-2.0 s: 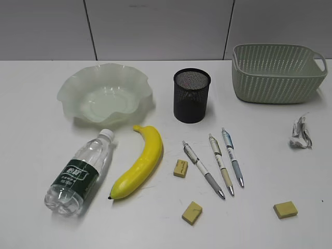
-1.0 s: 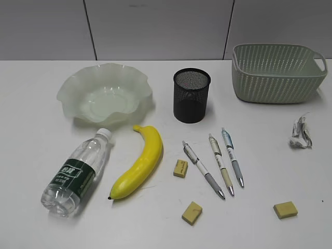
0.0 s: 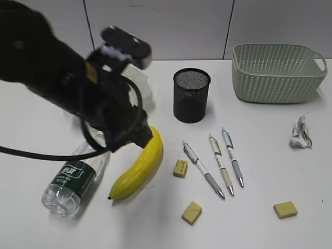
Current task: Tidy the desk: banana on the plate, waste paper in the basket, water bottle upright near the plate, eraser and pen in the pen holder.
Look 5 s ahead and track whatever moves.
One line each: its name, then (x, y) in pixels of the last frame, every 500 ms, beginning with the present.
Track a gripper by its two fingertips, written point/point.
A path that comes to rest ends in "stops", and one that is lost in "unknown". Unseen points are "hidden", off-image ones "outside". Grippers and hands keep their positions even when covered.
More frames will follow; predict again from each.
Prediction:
yellow banana: (141, 164) (141, 165) (142, 142) (139, 82) (108, 77) (113, 98) stops
crumpled waste paper: (301, 134) (301, 134) (301, 134) (301, 134) (301, 134) (301, 134) (301, 134) (301, 134) (301, 134) (301, 134) (310, 128)
robot's left gripper: (131, 124)/(145, 136) (133, 158)/(155, 176) (139, 170)/(150, 180) (131, 90)/(145, 97) (104, 85)/(117, 88) (93, 85)/(116, 93) outside outside stops
robot's right gripper: outside outside outside outside outside outside outside outside outside (290, 121)/(318, 124) (310, 127)/(312, 127)

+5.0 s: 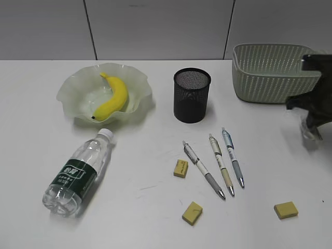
crumpled waste paper: (310, 127) (310, 33) hidden hidden hidden hidden hidden hidden hidden hidden hidden
clear water bottle with green label: (77, 174) (77, 174) (77, 174) (77, 174) (77, 174) (77, 174) (77, 174) (76, 173) (75, 164) (77, 128) (83, 125)
robot's left gripper: outside outside outside outside outside outside (54, 131)/(74, 139) (85, 142)/(110, 154) (88, 150)/(103, 157) (61, 86)/(79, 90) (78, 115)/(93, 118)
robot's right gripper: (313, 124)/(315, 124) (311, 26)/(313, 26) (295, 31)/(321, 31) outside outside stops

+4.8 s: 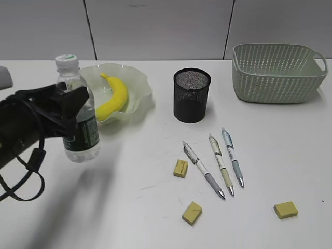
clear water bottle with green label: (77, 112) (88, 139) (89, 149) (88, 159) (84, 167) stops
robot's left gripper: (69, 91)/(85, 95) (84, 116)/(99, 121) (90, 119)/(106, 126) (77, 129)/(100, 141) (77, 117)/(101, 132) (25, 94)/(49, 101) outside stops
robot's right gripper: outside outside outside outside outside outside outside outside (292, 129)/(308, 128) (223, 139)/(237, 137) (222, 143)/(235, 140)

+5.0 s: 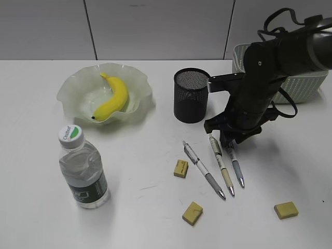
blue pen: (233, 157) (237, 142) (241, 127) (221, 110) (201, 93) (186, 86) (184, 89) (184, 89) hidden hidden hidden
robot's left gripper: outside outside outside outside outside outside outside outside (183, 71)/(196, 79) (198, 120)/(219, 123) (184, 149)/(204, 147)
robot's right gripper: (222, 143)/(235, 141) (222, 144)/(233, 142) (230, 110)/(237, 110) (203, 9)/(209, 7) (196, 48)/(202, 46) (208, 37)/(232, 31) outside outside stops

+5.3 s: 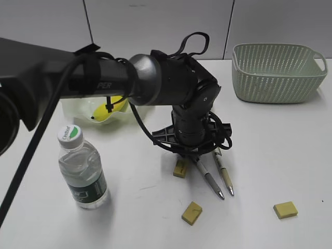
grey and white pen: (204, 170) (218, 105) (225, 59) (211, 70) (197, 82) (189, 88) stops
robot's left gripper: (185, 154)/(199, 152) (203, 141)/(209, 140) outside (207, 19)/(212, 21) (206, 25)/(222, 30) outside outside outside stops
robot's right gripper: outside outside outside outside outside outside outside outside outside (222, 132)/(244, 129) (211, 155)/(227, 153)

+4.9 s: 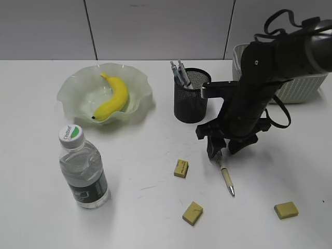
beige pen: (222, 165) (226, 158) (222, 15) (209, 45) (196, 75) (191, 88) (191, 88) hidden hidden hidden (191, 88)
robot's left gripper: outside outside outside outside outside outside outside (188, 124)/(206, 138) (179, 157)/(195, 169) (182, 154)/(190, 160) (189, 36)/(197, 37)
robot's right gripper: (210, 153)/(229, 150) (217, 148)/(223, 147) outside (189, 50)/(206, 47) (287, 93)/(310, 85) outside stops

